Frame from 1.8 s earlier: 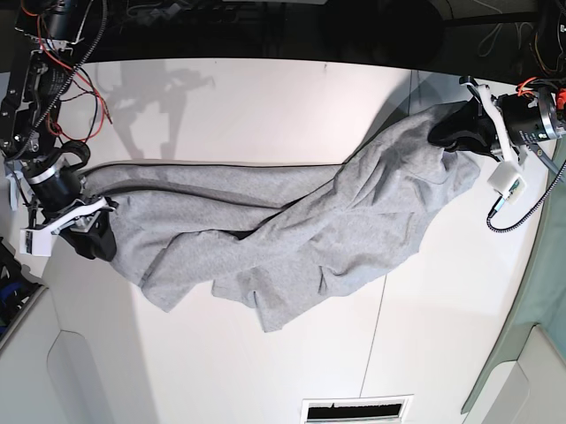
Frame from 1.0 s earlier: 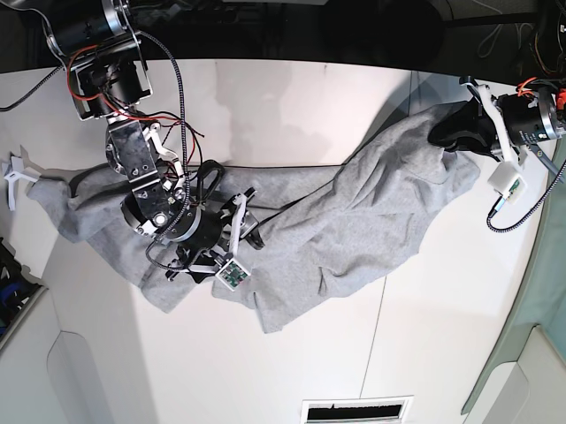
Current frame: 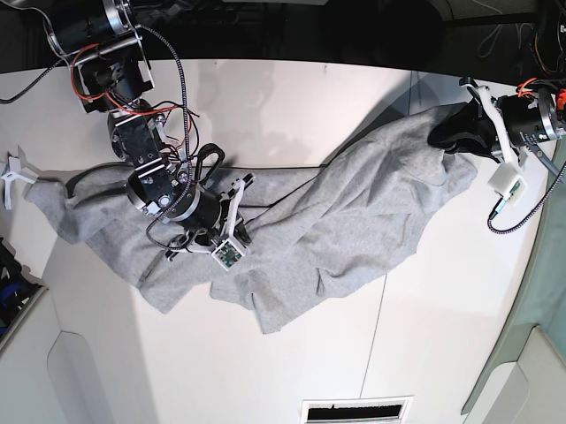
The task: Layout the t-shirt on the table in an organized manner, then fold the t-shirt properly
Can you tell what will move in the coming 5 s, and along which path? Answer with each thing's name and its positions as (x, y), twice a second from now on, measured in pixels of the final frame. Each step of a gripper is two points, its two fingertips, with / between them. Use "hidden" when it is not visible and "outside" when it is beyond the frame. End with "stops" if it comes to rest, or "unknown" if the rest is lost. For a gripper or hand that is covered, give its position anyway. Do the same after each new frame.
grey t-shirt: (279, 221) (284, 217) (287, 211) (286, 204) (285, 202) (285, 202) (285, 202) (285, 202) (284, 203) (282, 204) (271, 195)
robot's left gripper: (427, 143)/(426, 142) (429, 143)/(427, 141) (432, 141)/(431, 139) (432, 143)/(430, 141) (432, 142)/(430, 141) (431, 145)/(430, 143) (431, 145)/(430, 144) (431, 145)/(430, 143) (432, 145)/(430, 143) (435, 143)/(433, 142) (446, 131)/(445, 130)
robot's right gripper: (250, 243)/(249, 244) (248, 299)/(246, 300) (237, 195)/(235, 197) (218, 184)/(186, 195) (164, 295)/(133, 294) (203, 239)/(178, 241) (188, 266)/(187, 266) (191, 257)/(167, 258) (186, 246)/(184, 246) (176, 298)/(174, 299) (142, 218)/(140, 218)

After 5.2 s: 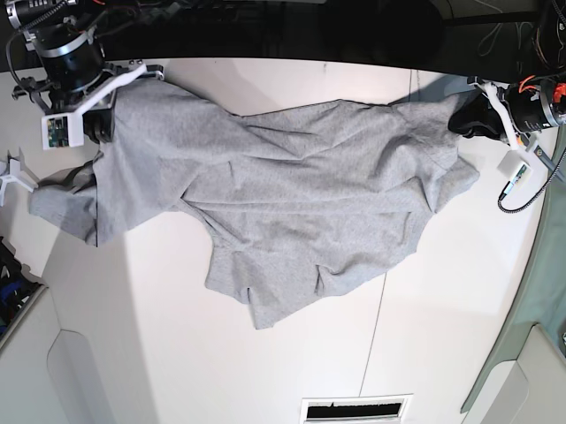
grey t-shirt: (264, 188) (249, 158) (255, 164) (262, 170) (262, 170) (253, 180) (248, 195) (247, 201) (248, 201) (248, 201) (252, 203)
white plastic bracket: (11, 178) (11, 178) (11, 178) (11, 178) (11, 178) (11, 178) hidden (10, 163) stops
robot's left gripper: (446, 131)/(445, 130) (446, 135)/(445, 134) (444, 146)/(437, 140) (446, 133)/(438, 126) (448, 133)/(440, 126) (474, 167)/(472, 167) (464, 249)/(463, 249) (428, 289)/(426, 288) (422, 282)/(412, 274) (309, 155)/(309, 155) (321, 109)/(321, 109)
robot's right gripper: (111, 146)/(109, 146) (106, 50)/(104, 50) (108, 175)/(76, 171) (186, 222)/(160, 223) (231, 227)/(225, 229) (193, 288)/(191, 288) (129, 313)/(128, 313) (120, 294)/(111, 295) (126, 311)/(109, 312) (163, 255)/(163, 255) (152, 241)/(152, 241)

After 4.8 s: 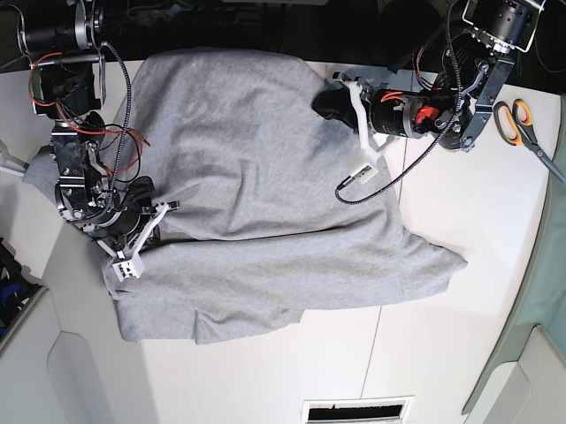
grey t-shirt: (248, 201) (258, 206) (280, 224) (256, 219) (256, 219) (254, 217) (252, 216) (270, 196) (270, 193) (261, 192) (266, 189)
robot's left gripper: (308, 108)/(308, 108) (368, 166)/(368, 165) (424, 246)/(424, 246) (426, 246)/(426, 246) (367, 174)/(367, 174) (382, 133)/(382, 133) (415, 160)/(415, 159) (465, 182)/(464, 181) (432, 178)/(431, 178) (402, 140)/(402, 139) (456, 210)/(455, 210)
robot's right gripper: (161, 239)/(161, 239) (142, 246)/(142, 246) (139, 235)/(139, 235) (109, 221)/(109, 221) (124, 234)/(124, 234) (132, 224)/(132, 224) (143, 172)/(143, 172) (159, 156)/(159, 156) (136, 289)/(136, 289) (127, 254)/(127, 254) (109, 203)/(109, 203)

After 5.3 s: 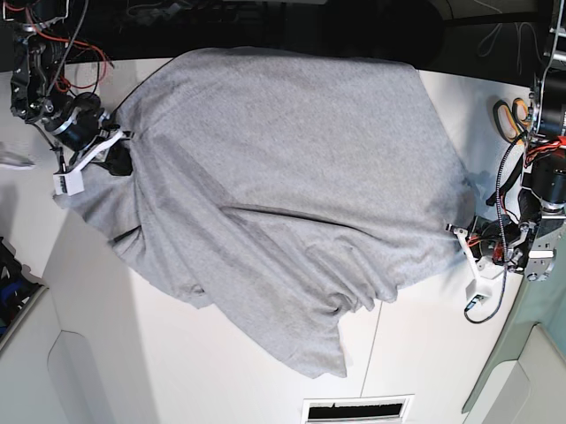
grey t-shirt: (281, 185) (285, 185) (285, 185) (277, 186) (273, 186) (275, 185) (277, 185) (273, 185) (264, 183) (275, 179) (320, 178)
white plastic bracket: (11, 161) (11, 161) (11, 161) hidden hidden hidden hidden (7, 173) hidden hidden hidden
robot's left gripper: (461, 241)/(460, 240) (454, 258)/(453, 257) (438, 200)/(437, 199) (444, 197)/(443, 196) (450, 197)/(449, 196) (460, 202)/(460, 201) (450, 203)/(449, 203) (420, 205)/(420, 205) (436, 196)/(436, 196) (441, 197)/(441, 197) (530, 156)/(529, 156)
robot's right gripper: (141, 164)/(141, 164) (123, 263)/(123, 263) (183, 263)/(183, 263) (129, 252)/(129, 252) (72, 189)/(72, 189) (47, 190)/(47, 190) (69, 255)/(69, 255) (149, 248)/(149, 248) (104, 238)/(104, 238) (46, 221)/(46, 221) (39, 222)/(38, 222)

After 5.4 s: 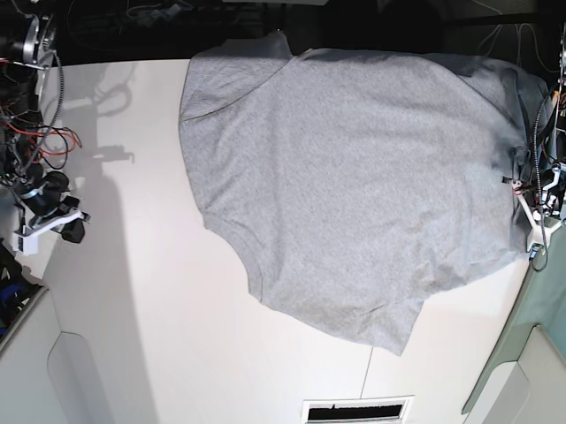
grey t-shirt: (356, 177) (356, 177) (345, 177) (311, 179) (266, 181) (258, 182) (259, 183) (261, 184) (262, 183) (261, 185) (263, 198)
robot's left gripper: (512, 174)/(511, 174) (507, 180)/(506, 180) (506, 182)/(506, 181) (493, 174)/(493, 174) (446, 180)/(445, 180) (429, 186)/(429, 186) (445, 223)/(437, 219) (458, 201)/(451, 198) (433, 143)/(428, 139) (419, 181)/(413, 177) (418, 238)/(412, 235)
robot's right gripper: (84, 244)/(84, 244) (224, 256)/(224, 256) (264, 230)/(264, 230) (156, 231)/(156, 231) (99, 232)/(99, 232) (87, 230)/(87, 230) (77, 238)/(77, 238) (94, 254)/(94, 254) (114, 180)/(114, 180) (113, 178)/(113, 178) (101, 224)/(100, 224)

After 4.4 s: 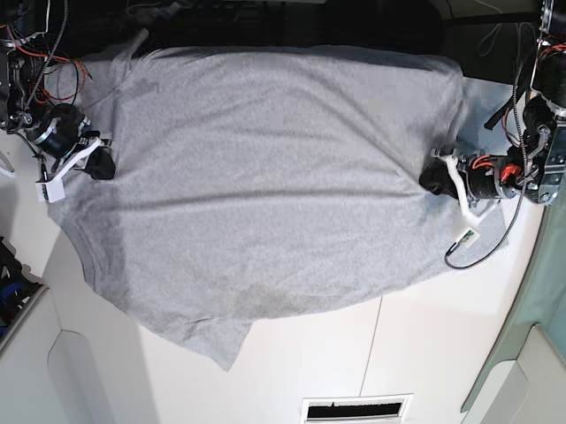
grey t-shirt: (261, 182) (263, 197) (264, 202) (264, 202) (264, 202) (256, 212) (256, 219) stops
robot's left gripper: (424, 165)/(419, 161) (418, 231)/(412, 228) (434, 276)/(429, 274) (467, 204)/(462, 201) (444, 159)/(440, 157) (434, 181)/(428, 179) (439, 221)/(433, 219) (470, 200)/(459, 194) (497, 166)/(481, 161) (490, 145)/(472, 142) (472, 140)/(454, 137)
robot's right gripper: (114, 173)/(114, 173) (102, 219)/(102, 219) (91, 250)/(91, 250) (95, 208)/(95, 208) (88, 174)/(88, 174) (90, 158)/(90, 158) (114, 170)/(114, 170) (60, 133)/(60, 133) (72, 100)/(58, 95) (123, 98)/(108, 95) (159, 97)/(149, 96)

